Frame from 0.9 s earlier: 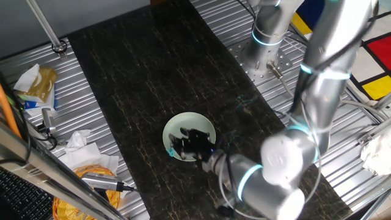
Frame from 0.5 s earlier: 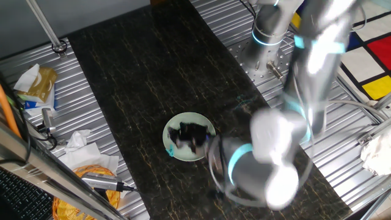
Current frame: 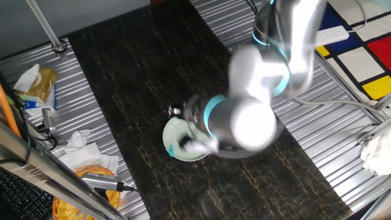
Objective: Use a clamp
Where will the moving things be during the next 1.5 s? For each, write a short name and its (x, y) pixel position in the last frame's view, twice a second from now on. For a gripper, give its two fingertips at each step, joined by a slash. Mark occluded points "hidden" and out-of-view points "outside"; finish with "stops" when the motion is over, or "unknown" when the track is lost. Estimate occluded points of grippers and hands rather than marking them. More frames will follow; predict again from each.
gripper: (179, 109)/(172, 108) (175, 97)/(175, 97) (170, 92)/(170, 92) (169, 93)/(169, 93)

